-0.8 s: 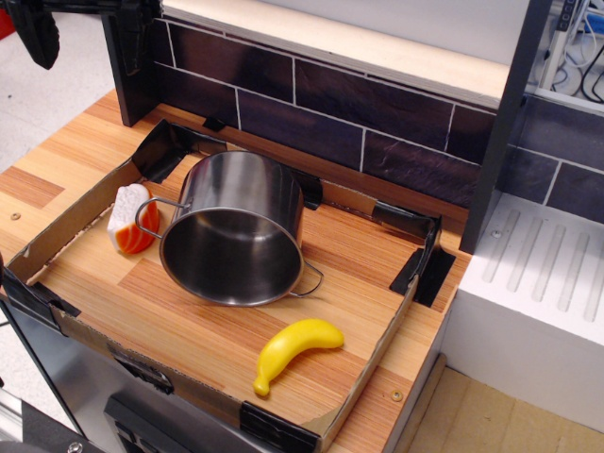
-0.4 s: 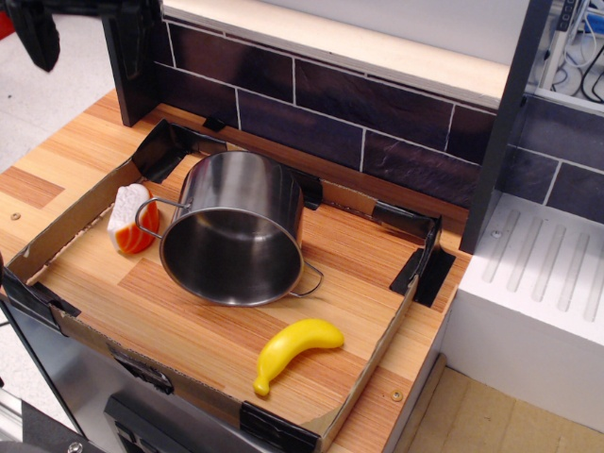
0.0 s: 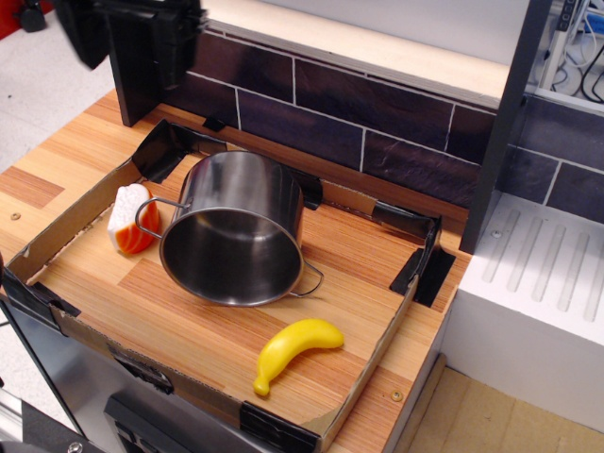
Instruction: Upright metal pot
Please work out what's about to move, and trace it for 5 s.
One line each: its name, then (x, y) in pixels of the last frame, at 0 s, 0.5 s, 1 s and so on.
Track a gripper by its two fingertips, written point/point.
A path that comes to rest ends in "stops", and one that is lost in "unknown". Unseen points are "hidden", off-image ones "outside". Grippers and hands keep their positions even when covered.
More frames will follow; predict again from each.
metal pot: (236, 227) (236, 227) (236, 227) (235, 225) (234, 223) (235, 223) (248, 215) (247, 213) (237, 199) (213, 208) (213, 223)
black robot gripper: (92, 67)/(171, 87) (116, 94)/(168, 154) (166, 148)/(183, 208) (194, 186)/(196, 223) (201, 202)/(202, 217) (201, 200)/(203, 214) (207, 188)/(211, 200) (192, 180)/(200, 189) (176, 169)/(185, 176) (149, 179)/(158, 185) (147, 195)/(157, 201)

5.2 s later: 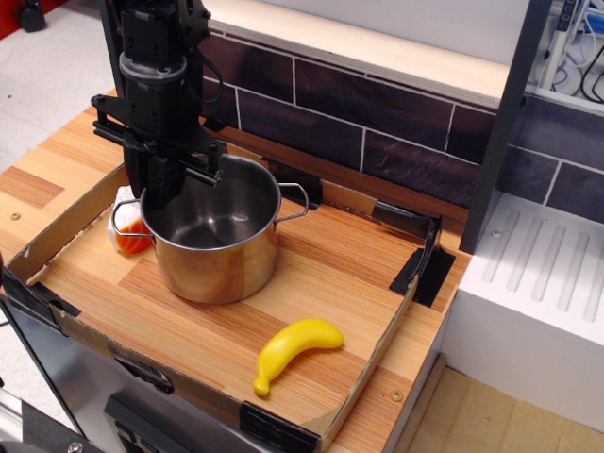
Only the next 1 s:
black robot gripper: (146, 201)/(157, 208) (131, 177)/(176, 198) outside

